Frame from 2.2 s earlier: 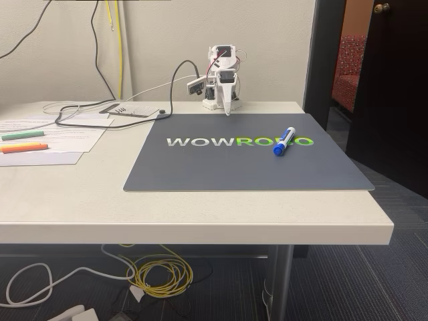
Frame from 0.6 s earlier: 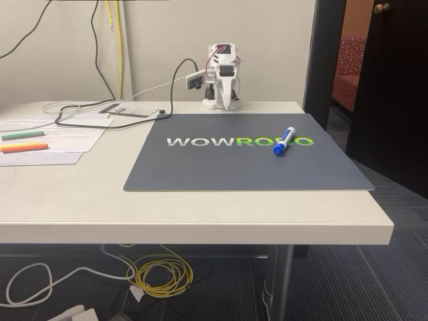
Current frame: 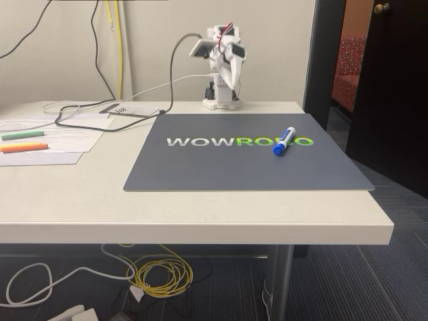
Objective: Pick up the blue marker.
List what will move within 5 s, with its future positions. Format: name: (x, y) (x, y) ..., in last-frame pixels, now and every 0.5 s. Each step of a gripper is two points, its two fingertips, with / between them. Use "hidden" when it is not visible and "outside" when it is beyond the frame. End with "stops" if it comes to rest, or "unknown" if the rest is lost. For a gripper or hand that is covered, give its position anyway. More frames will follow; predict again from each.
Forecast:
blue marker: (284, 141) (284, 141) (284, 141) (284, 141) (284, 141) (284, 141) (284, 141) (284, 141) (284, 141) (280, 141) (274, 140)
gripper: (234, 88)/(234, 88) (241, 94)/(241, 94) (262, 103)/(262, 103) (278, 110)/(279, 110) (288, 116)/(289, 116) (283, 121)/(293, 120) (278, 130)/(294, 130) (272, 138)/(292, 138) (270, 143)/(290, 144) (270, 144)/(283, 144) (269, 143)/(277, 144)

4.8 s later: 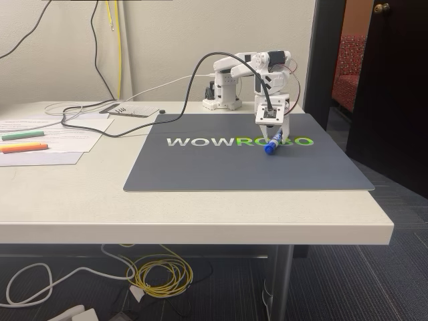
blue marker: (276, 140) (271, 140) (271, 135) (273, 122) (278, 80) (266, 38) (248, 14) (236, 12) (233, 26) (230, 39) (229, 49)
gripper: (270, 144)/(279, 144) (269, 143)/(274, 143) (269, 142)/(273, 142) (274, 131)/(278, 130) (279, 85)/(282, 83) (261, 44)/(262, 41) (242, 21)/(242, 18) (234, 7)/(234, 3) (229, 25)/(229, 21) (229, 51)/(229, 48) (224, 56)/(225, 53)

